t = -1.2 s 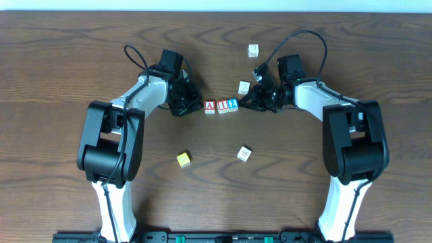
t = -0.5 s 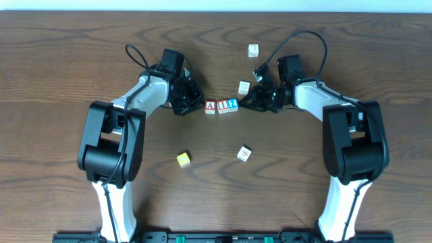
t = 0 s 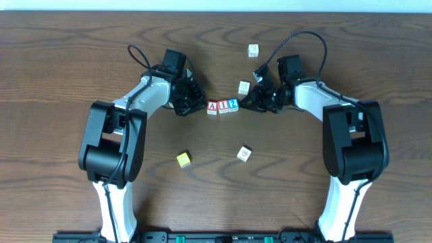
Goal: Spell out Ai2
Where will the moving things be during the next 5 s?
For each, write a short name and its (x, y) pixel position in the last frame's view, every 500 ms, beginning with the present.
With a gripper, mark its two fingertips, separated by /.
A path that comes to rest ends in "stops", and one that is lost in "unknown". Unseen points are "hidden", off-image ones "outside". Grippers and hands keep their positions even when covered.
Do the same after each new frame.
robot's left gripper: (206, 105)/(206, 105) (208, 105)/(208, 104) (202, 104)/(202, 104) (155, 57)/(155, 56) (139, 148)/(140, 149) (112, 182)/(150, 186) (104, 172)/(144, 175) (110, 166)/(146, 169) (119, 170)/(151, 173) stops
robot's right gripper: (240, 105)/(240, 105) (240, 107)/(240, 107) (245, 106)/(245, 106) (306, 79)/(306, 79) (343, 187)/(343, 187) (317, 234)/(359, 227) (316, 235)/(359, 227) (316, 235)/(359, 228) (316, 235)/(359, 228) (316, 235)/(359, 228) (319, 230)/(363, 223)

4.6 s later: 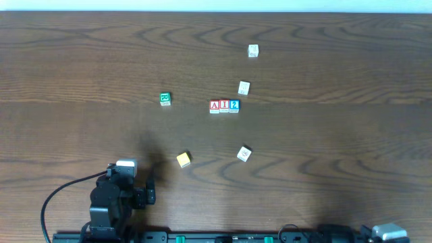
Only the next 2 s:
robot's right gripper: (316, 235)/(359, 228) (326, 212)/(373, 204) (302, 172)/(341, 162) (291, 177)/(323, 168) (291, 177)/(323, 168)

